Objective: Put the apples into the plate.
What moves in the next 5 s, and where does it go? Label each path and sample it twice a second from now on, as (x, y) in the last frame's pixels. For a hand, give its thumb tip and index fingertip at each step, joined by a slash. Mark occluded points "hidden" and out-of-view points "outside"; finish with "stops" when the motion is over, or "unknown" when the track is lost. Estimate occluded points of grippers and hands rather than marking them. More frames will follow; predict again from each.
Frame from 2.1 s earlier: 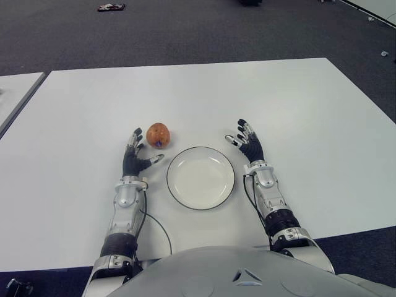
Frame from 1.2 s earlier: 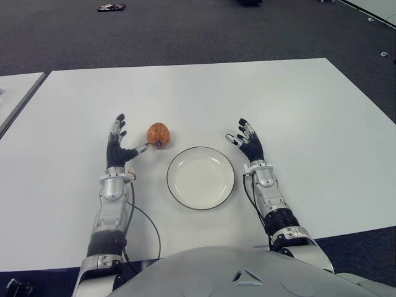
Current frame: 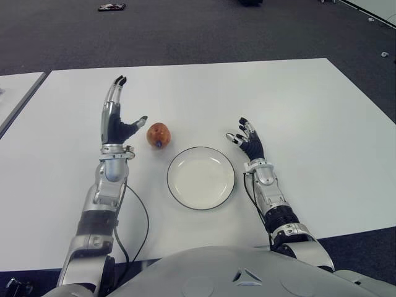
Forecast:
left robot hand: (146, 117)/(125, 78) (166, 122)/(164, 84) (172, 131)/(176, 96) (178, 140)/(187, 108) (175, 143)/(185, 110) (172, 143)/(179, 110) (164, 141)/(170, 108) (162, 140)/(166, 108) (164, 142)/(167, 111) stops

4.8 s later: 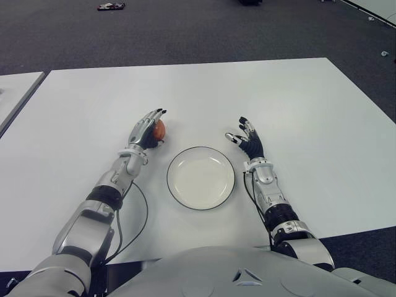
red apple: (155, 131) (154, 129) (156, 128) (158, 127) (159, 127) (159, 126) (160, 126) (158, 115) (160, 93) (171, 83) (199, 101)
left robot hand: (163, 142)/(165, 111) (162, 141)/(162, 110) (167, 137)/(162, 113) (171, 134)/(163, 114) (173, 132)/(163, 113) (173, 131)/(163, 113) (174, 129)/(163, 113) (171, 118)/(160, 101) (172, 96)/(161, 73) (183, 87)/(174, 58) (212, 112)/(209, 77)

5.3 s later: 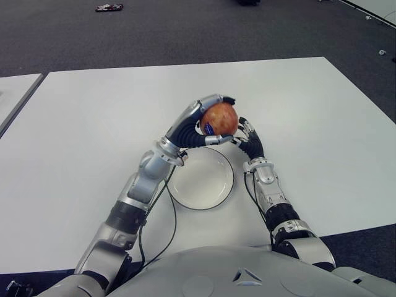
red apple: (219, 121) (209, 141) (202, 150) (196, 157) (194, 165) (196, 166) (195, 172) (194, 178) (192, 179) stops
left robot hand: (232, 137)/(235, 101) (220, 157)/(226, 127) (212, 166)/(218, 138) (206, 172)/(212, 145) (203, 181)/(210, 154) (205, 183)/(213, 153) (203, 187)/(214, 155) (202, 190)/(215, 155) (201, 185)/(217, 149) (199, 185)/(214, 145) (179, 135)/(172, 94)

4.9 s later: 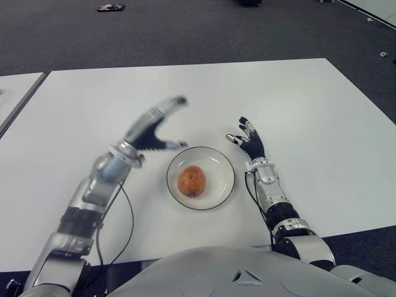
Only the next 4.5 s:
left robot hand: (186, 145)/(186, 101) (152, 97)/(119, 65) (119, 105)/(84, 93) (135, 115)/(104, 107) (143, 124)/(118, 113) (149, 132)/(127, 118) (154, 137)/(132, 121) (154, 137)/(131, 121) (155, 138)/(131, 123) (157, 140)/(133, 124)

